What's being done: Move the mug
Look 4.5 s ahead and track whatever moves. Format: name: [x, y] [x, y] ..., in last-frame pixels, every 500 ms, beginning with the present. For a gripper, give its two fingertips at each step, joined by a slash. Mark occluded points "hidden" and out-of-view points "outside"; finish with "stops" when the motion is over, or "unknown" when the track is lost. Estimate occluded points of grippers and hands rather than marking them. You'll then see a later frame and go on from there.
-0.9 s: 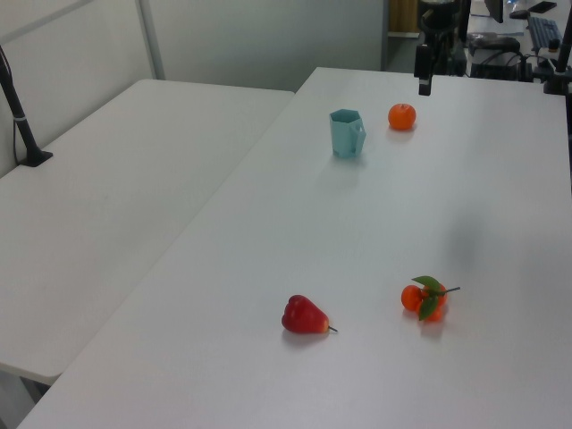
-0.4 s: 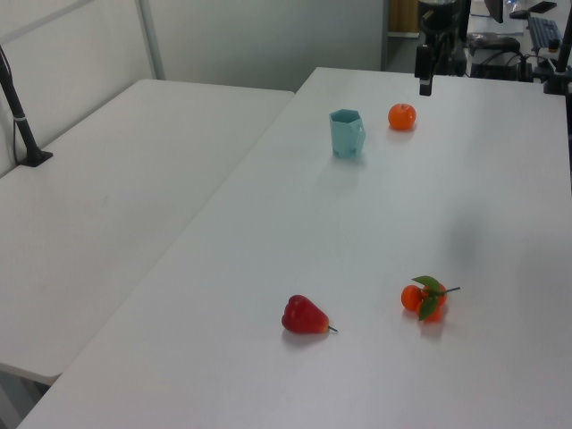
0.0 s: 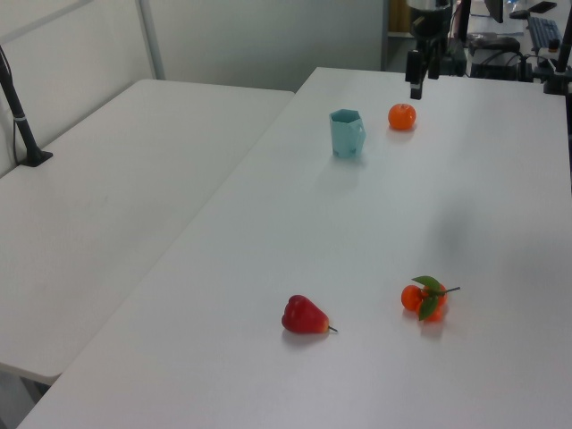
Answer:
teal hexagonal mug: [347, 133] [347, 133] [347, 133] [347, 133] [345, 133] [343, 135] [352, 148] [385, 181] [398, 185] [398, 185]
gripper: [432, 80]/[416, 98] [402, 99]/[377, 113] [380, 122]/[355, 133] [370, 138]/[347, 147] [360, 144]/[353, 147] [358, 141]/[352, 144] [370, 153]/[364, 157] [410, 187]/[406, 193] [431, 169]/[415, 191] [430, 107]/[414, 129]

